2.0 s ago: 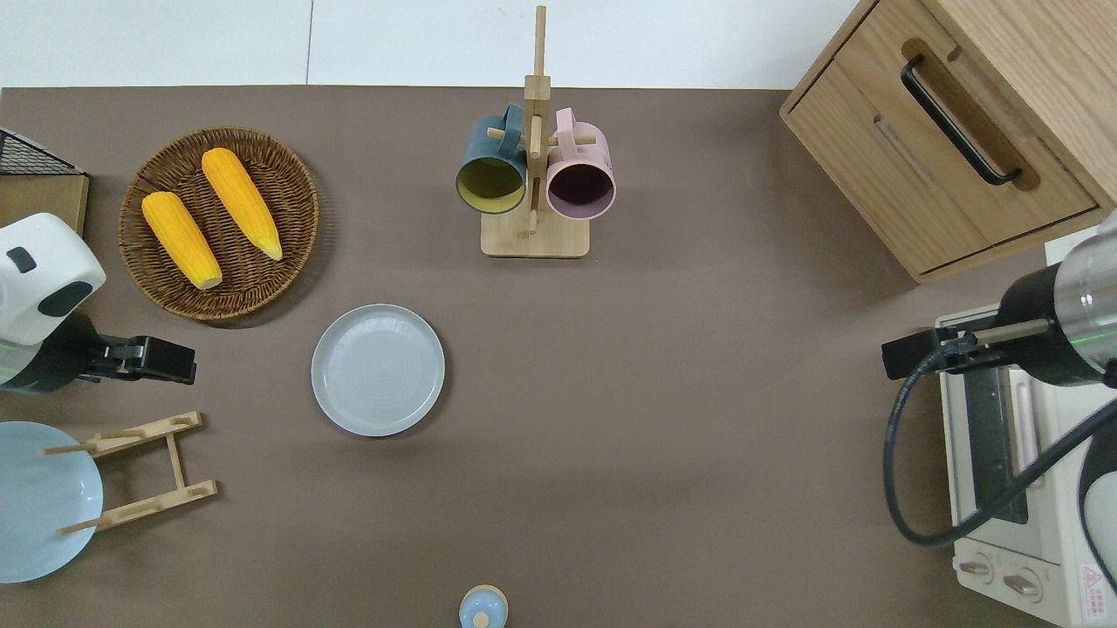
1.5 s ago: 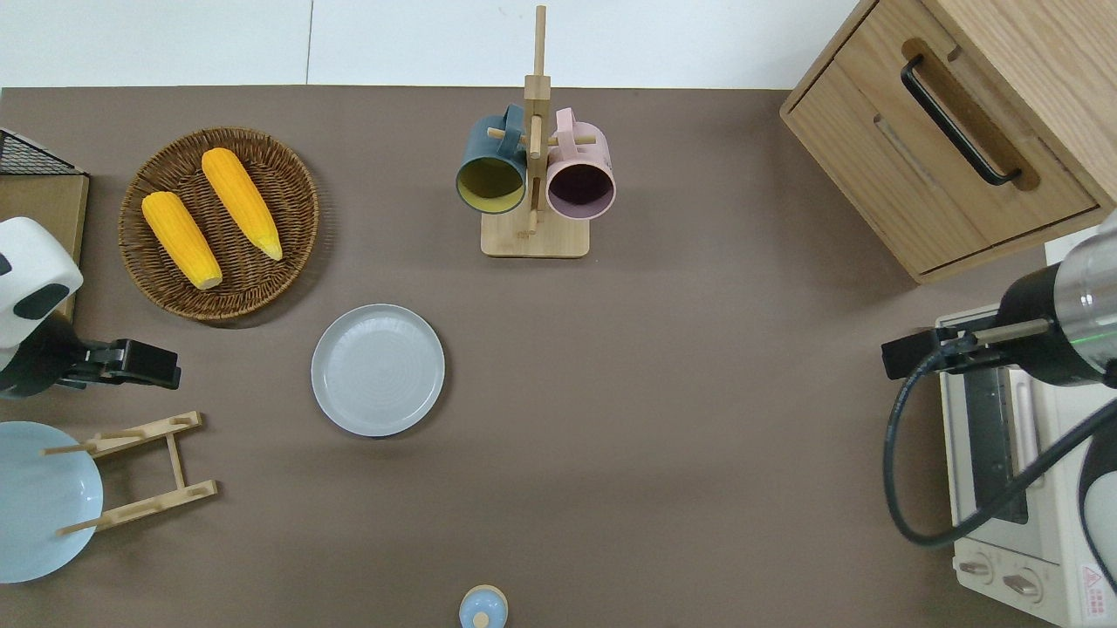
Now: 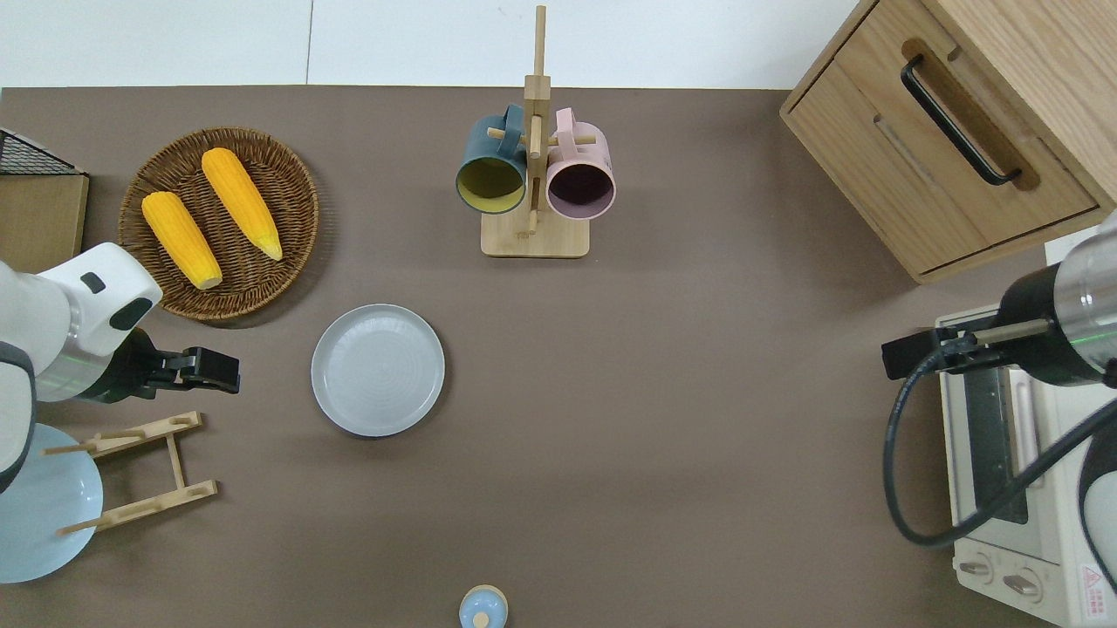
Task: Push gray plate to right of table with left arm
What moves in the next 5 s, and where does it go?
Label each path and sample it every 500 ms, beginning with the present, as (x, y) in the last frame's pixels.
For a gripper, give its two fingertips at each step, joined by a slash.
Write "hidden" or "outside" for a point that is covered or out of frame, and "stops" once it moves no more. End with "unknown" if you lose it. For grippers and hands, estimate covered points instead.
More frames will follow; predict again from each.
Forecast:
gray plate: (377, 370) (377, 370) (377, 370) (377, 370) (377, 370) (377, 370) (377, 370) (377, 370) (374, 374) (383, 385) (402, 384)
robot's left gripper: (235, 388)/(157, 394) (241, 392)/(169, 404) (283, 403)/(217, 421) (314, 414)/(250, 435) (320, 418)/(259, 439) (338, 405)/(281, 430) (343, 404)/(288, 429) (346, 407)/(295, 429) (334, 414)/(317, 422) (330, 414)/(327, 415) (348, 414)/(346, 415)

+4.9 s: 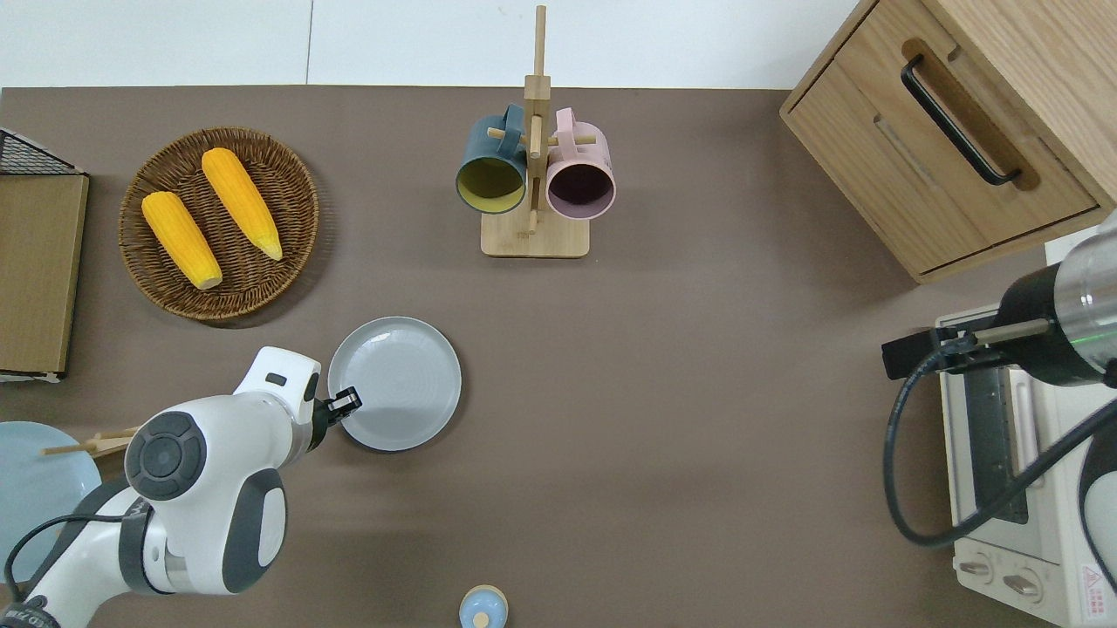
gray plate: (394, 384) (452, 384) (503, 384) (547, 384) (603, 379) (655, 386) (690, 395) (717, 398) (745, 398) stops
robot's left gripper: (344, 414)/(342, 415) (402, 419)/(400, 420) (453, 422)/(452, 423) (501, 426)/(500, 427) (562, 420)/(561, 421) (611, 429)/(610, 430) (643, 439)/(642, 441) (671, 440)/(669, 441) (699, 439)/(697, 440) (707, 439)/(699, 445) (717, 418)/(684, 444)

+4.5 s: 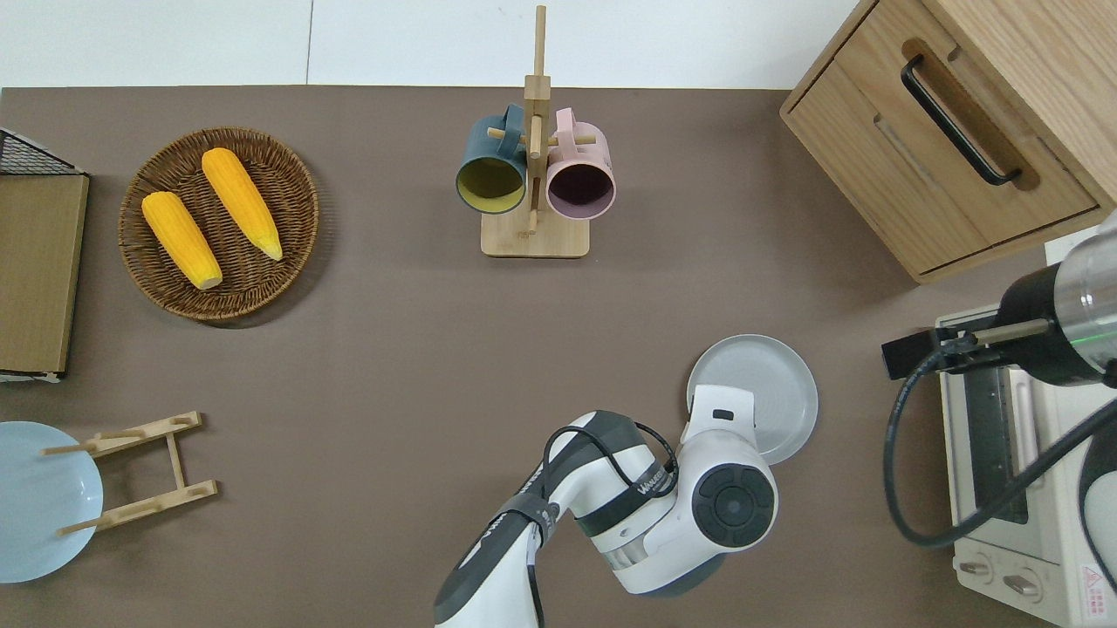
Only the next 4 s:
robot's left gripper: (707, 438)/(697, 445) (718, 415)/(682, 443) (708, 392)/(659, 431) (653, 363)/(594, 393) (549, 355)/(479, 376) (403, 335)/(319, 344) (259, 325)/(172, 326) (199, 338)/(114, 336) (215, 387)/(130, 383)

